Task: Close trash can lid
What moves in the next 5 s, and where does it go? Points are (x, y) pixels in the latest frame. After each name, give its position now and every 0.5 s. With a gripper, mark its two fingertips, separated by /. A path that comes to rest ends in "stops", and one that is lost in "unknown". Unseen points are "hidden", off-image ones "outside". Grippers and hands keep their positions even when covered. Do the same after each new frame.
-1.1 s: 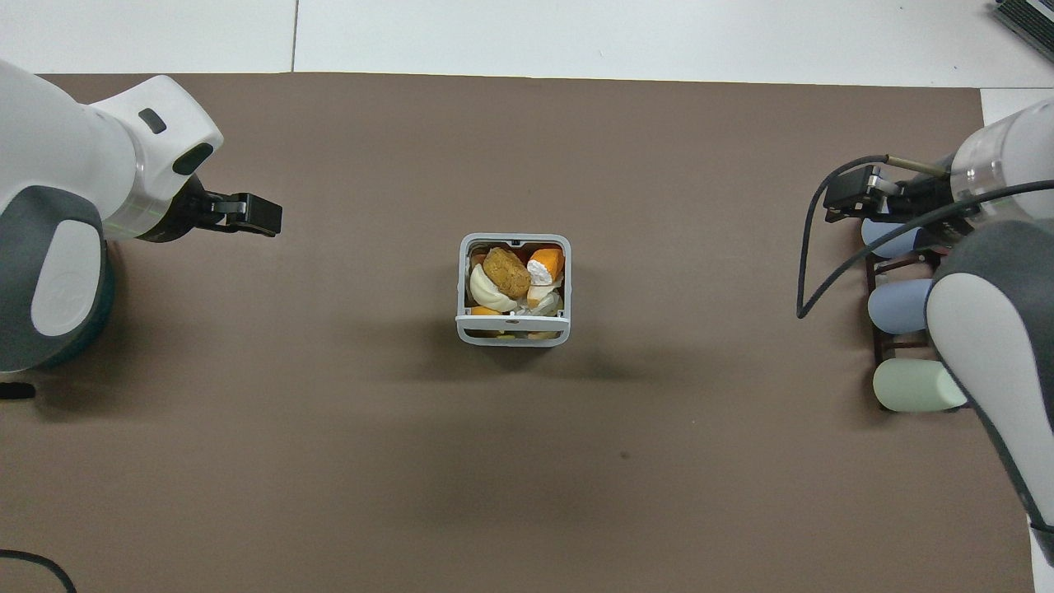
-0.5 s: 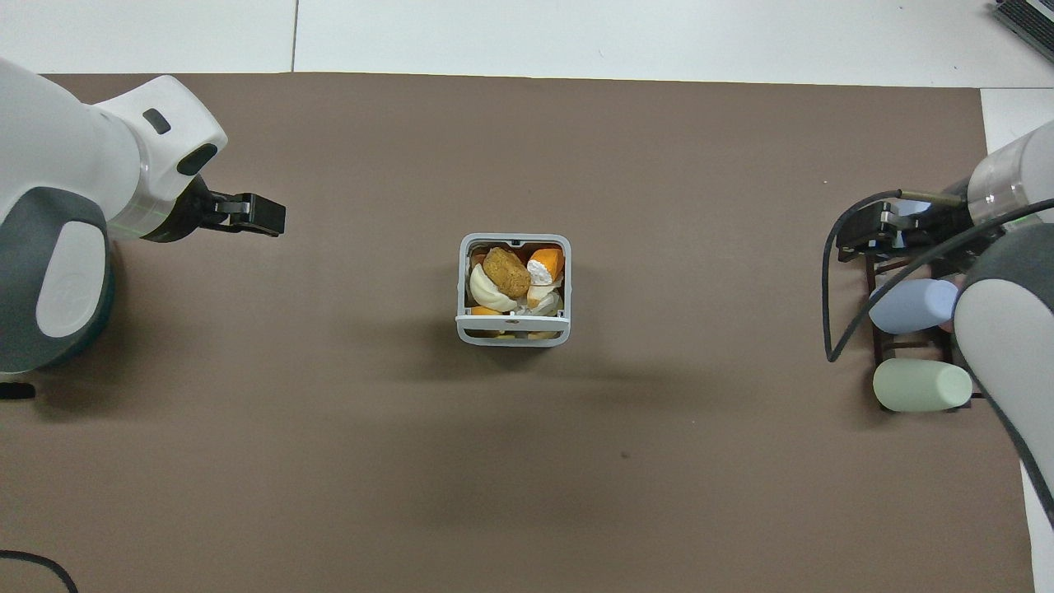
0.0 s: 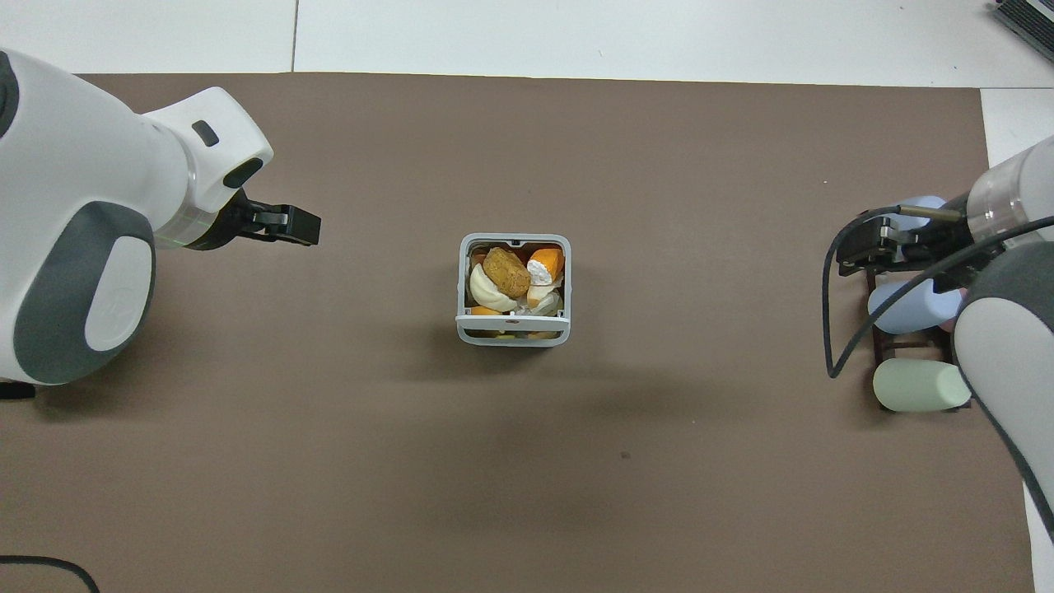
white trash can lid: (514, 326) (514, 326) (514, 326) (514, 326) (514, 323) (514, 307) (514, 290) stops
left gripper: (319, 221)/(316, 239) (336, 228)/(332, 246) (470, 300)/(468, 319) (509, 335)/(507, 351) (546, 337)/(545, 352) (548, 298)/(548, 313) (532, 261)/(535, 276) (537, 258)/(541, 273) (537, 256)/(540, 271) (519, 244)/(522, 259) (438, 211)/(440, 226)

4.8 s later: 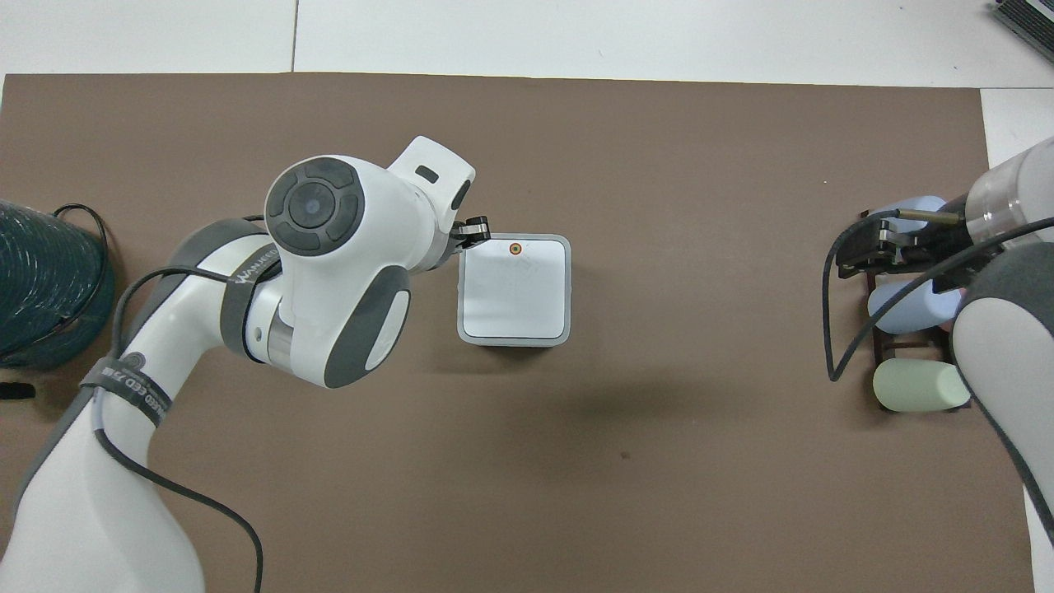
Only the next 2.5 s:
left gripper: (486, 221)/(489, 236) (359, 194)/(359, 211) (315, 188)/(313, 217) (245, 198)/(241, 221) (216, 194)/(214, 219) (209, 196)/(206, 221)

